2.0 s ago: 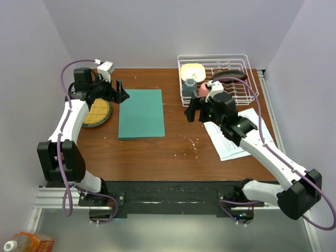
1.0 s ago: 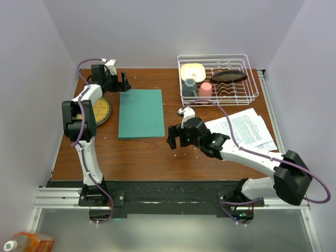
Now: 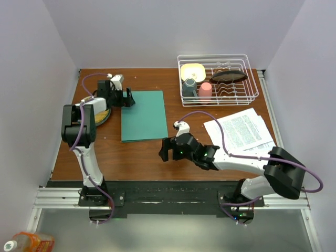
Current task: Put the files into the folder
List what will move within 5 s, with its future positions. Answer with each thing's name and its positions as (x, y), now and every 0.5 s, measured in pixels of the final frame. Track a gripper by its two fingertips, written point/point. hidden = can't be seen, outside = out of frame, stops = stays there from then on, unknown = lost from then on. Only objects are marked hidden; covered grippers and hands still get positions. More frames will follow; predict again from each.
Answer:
teal folder: (144, 116) (151, 120) (151, 120) (151, 120) (159, 128) (162, 130) (162, 130) (162, 130) (162, 131) (163, 127) (159, 131)
robot's left gripper: (121, 102)/(135, 103) (127, 120)/(139, 121) (123, 77)/(137, 79) (124, 99)/(137, 100) (130, 113)/(143, 114) (131, 120)/(144, 122) (129, 102)/(142, 106) (130, 108)/(143, 111) (132, 116)/(145, 120) (133, 116)/(145, 122) (106, 75)/(121, 79)
robot's right gripper: (159, 153)/(175, 149) (161, 156)/(176, 155) (154, 156)/(168, 156) (150, 154)/(164, 155) (160, 154)/(173, 157) (167, 154)/(177, 159) (166, 152)/(174, 158) (162, 150)/(169, 157) (163, 148)/(168, 155) (164, 146)/(165, 147) (160, 142)/(160, 142)

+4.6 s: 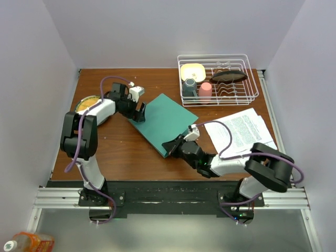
teal folder: (163, 127) (158, 132) (155, 137) (155, 142) stops
robot's left gripper: (133, 115)/(145, 121) (101, 73)/(116, 78) (106, 88)/(120, 92) (106, 89)/(120, 93) (107, 87)/(120, 89) (111, 86)/(124, 89) (164, 107)/(172, 116) (198, 113)/(205, 123) (208, 116)/(216, 128) (209, 119)/(217, 131) (209, 118)/(216, 131)
robot's right gripper: (163, 144)/(163, 144) (158, 144)/(158, 144) (150, 156)/(150, 156) (132, 165)/(142, 154) (124, 168)/(139, 155) (138, 150)/(154, 141) (201, 130)/(218, 139) (233, 134)/(245, 148) (232, 138)/(243, 152) (229, 143)/(238, 157) (227, 139)/(235, 153)

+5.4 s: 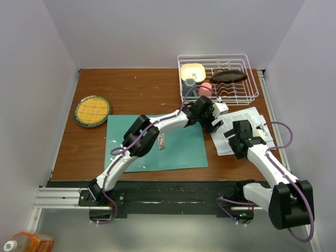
printed white paper sheet: (238, 130) (238, 130) (238, 130) (237, 129) (236, 128) (235, 127) (236, 120) (216, 102) (166, 116) (153, 140) (153, 134)
robot's left gripper: (209, 118)/(216, 131) (209, 118)/(216, 131) (208, 118)/(215, 132) (208, 119)/(214, 133) (208, 120)/(214, 134) (207, 121)/(213, 135) (182, 82)/(192, 96) (102, 108)/(116, 114) (105, 120)/(118, 126) (101, 134)/(114, 141) (99, 140)/(112, 149)
robot's right gripper: (228, 137)/(236, 151) (227, 138)/(235, 152) (227, 137)/(234, 150) (229, 138)/(234, 149) (229, 140)/(233, 149) (230, 145)/(230, 145) (234, 134)/(234, 134) (202, 94)/(202, 94) (169, 113)/(169, 113) (169, 146)/(169, 146) (169, 138)/(169, 138)

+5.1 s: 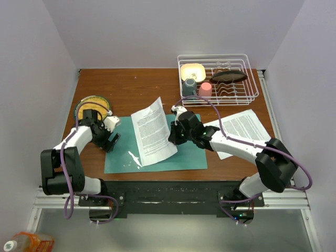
printed white paper sheet: (153, 133) (148, 135) (147, 136) (148, 140) (145, 139) (139, 137) (137, 137) (140, 139) (141, 142) (142, 143) (145, 142)
robot's left gripper: (99, 140)/(112, 149) (100, 142)/(112, 151) (101, 143)/(113, 152) (101, 141)/(113, 151) (97, 141)/(109, 152) (95, 144)/(106, 156) (93, 142)/(103, 155) (96, 146)/(105, 159) (98, 146)/(107, 159) (100, 147)/(109, 159) (100, 147)/(109, 159)
robot's right gripper: (169, 139)/(169, 139) (162, 142)/(162, 142) (163, 142)/(163, 142) (161, 152)/(161, 152) (159, 148)/(159, 148) (156, 148)/(156, 148) (153, 144)/(153, 144) (154, 147)/(154, 147) (154, 153)/(154, 153) (152, 153)/(152, 153) (157, 155)/(161, 154)

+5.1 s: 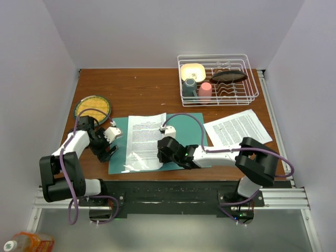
printed white paper sheet: (145, 142) (148, 142) (148, 142) (144, 142) (140, 141) (136, 140) stops
robot's right gripper: (158, 155)/(161, 155) (162, 160)/(168, 158) (167, 160)/(167, 160) (163, 160)/(163, 160) (159, 158)/(159, 158) (157, 151)/(157, 151) (158, 160)/(158, 160) (156, 149)/(156, 149) (158, 148)/(158, 148) (161, 154)/(161, 154) (159, 152)/(167, 152)

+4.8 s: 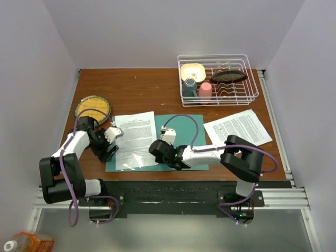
robot's right gripper: (157, 155)/(158, 155) (149, 140)/(152, 140) (129, 133)/(129, 133) (121, 131)/(121, 131) (119, 130)/(119, 130) (121, 127)/(121, 127) (131, 127)/(138, 127) (156, 127)/(163, 127) (155, 122)/(161, 123) (153, 125)/(157, 125) (153, 129)/(155, 129)

